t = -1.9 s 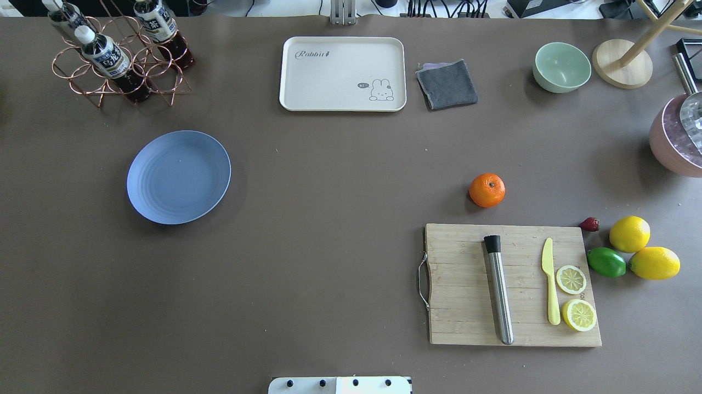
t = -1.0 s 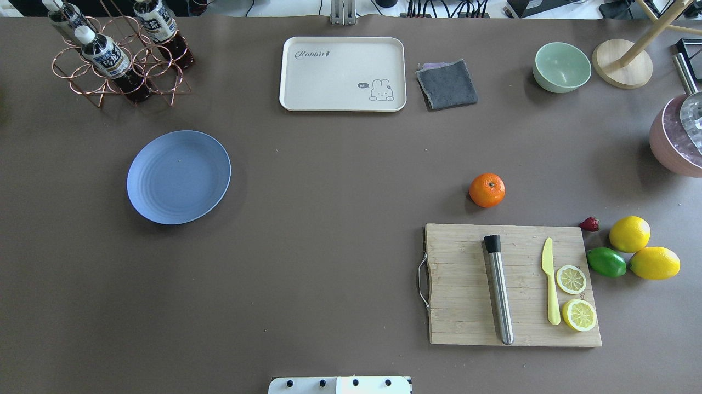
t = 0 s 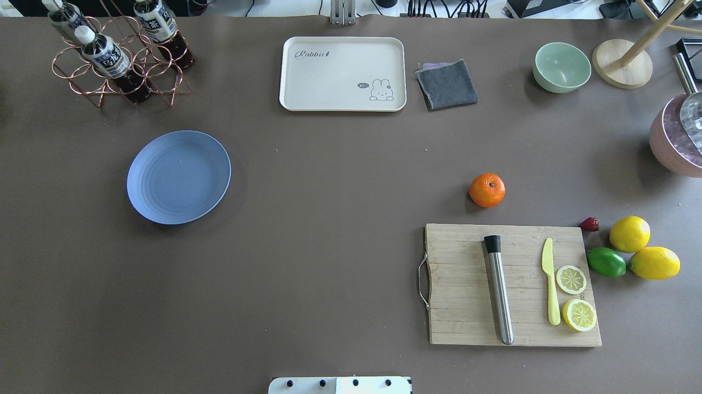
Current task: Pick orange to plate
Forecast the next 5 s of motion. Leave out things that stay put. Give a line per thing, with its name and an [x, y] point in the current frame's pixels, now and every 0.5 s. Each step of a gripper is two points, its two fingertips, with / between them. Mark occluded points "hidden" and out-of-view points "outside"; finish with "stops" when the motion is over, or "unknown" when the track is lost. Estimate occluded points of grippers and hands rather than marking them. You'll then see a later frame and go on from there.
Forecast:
robot's left gripper: outside outside outside outside outside outside outside outside outside outside outside/[8, 142]

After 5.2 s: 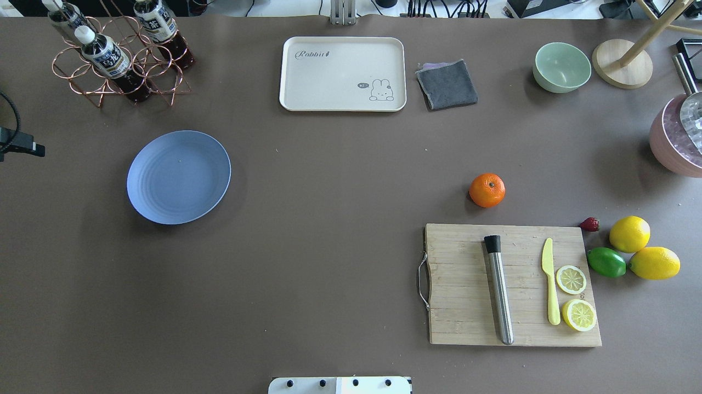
blue plate: [179, 177] [179, 177] [179, 177] [182, 177] [187, 176] [194, 168] [230, 149] [276, 151] [309, 173] [342, 194] [352, 200]
robot's left gripper: [2, 156]/[40, 152] [55, 168]/[91, 159] [85, 173]/[120, 166] [116, 185]/[150, 180] [137, 189]/[157, 187] [140, 178]/[141, 177] [179, 152]/[181, 151] [248, 165]/[249, 164] [289, 204]/[291, 203] [302, 212]/[305, 210] [276, 188]/[305, 171]
robot's right gripper: outside [674, 117]/outside [633, 118]/[674, 125] [620, 120]/[660, 127] [618, 121]/[658, 128] [617, 119]/[657, 126] [600, 113]/[640, 121] [547, 119]/[586, 128] [506, 133]/[545, 142] [489, 142]/[528, 152] [472, 163]/[511, 170]

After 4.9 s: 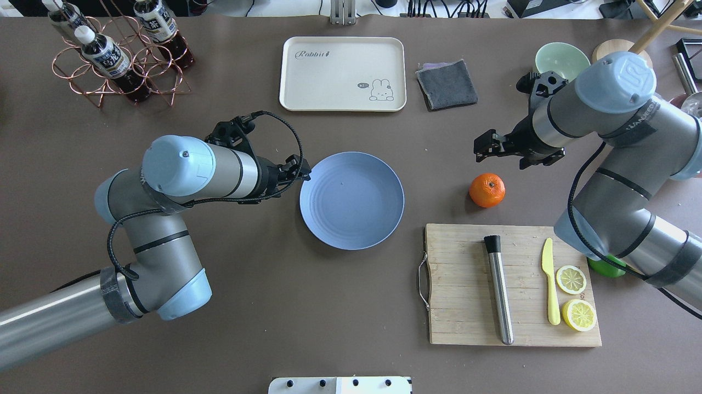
orange: [487, 190] [487, 190] [487, 190] [480, 188] [454, 180] [404, 173] [362, 194] [354, 200] stops
robot's left gripper: [281, 191]/[306, 177] [265, 176]/[299, 156] [264, 176]/[298, 156] [264, 176]/[298, 156] [252, 164]/[288, 149] [181, 128]/[222, 123] [123, 125]/[164, 122] [115, 128]/[154, 126] [115, 130]/[154, 128] [92, 147]/[130, 144] [9, 143]/[50, 143]
robot's right gripper: [474, 160]/[513, 167] [463, 182]/[502, 185] [466, 187]/[504, 190] [464, 187]/[499, 190] [435, 174]/[465, 176] [382, 169]/[414, 173] [341, 190]/[373, 191] [336, 198]/[368, 198] [324, 195]/[364, 196] [343, 180]/[388, 183] [447, 158]/[496, 159]

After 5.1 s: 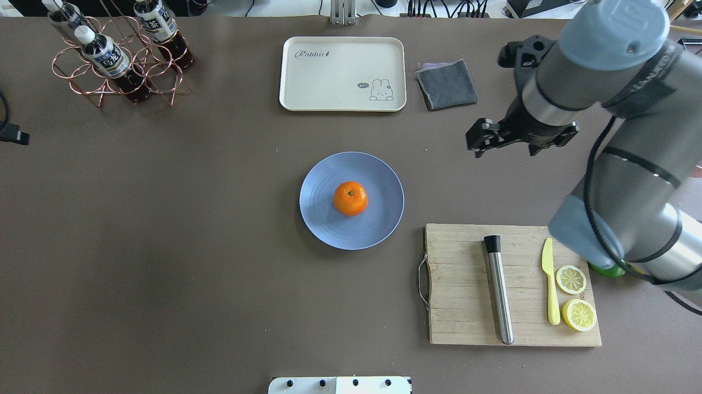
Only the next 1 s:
robot's left gripper: outside/[27, 140] outside outside
robot's right gripper: [471, 154]/[520, 153] [628, 139]/[676, 134] outside

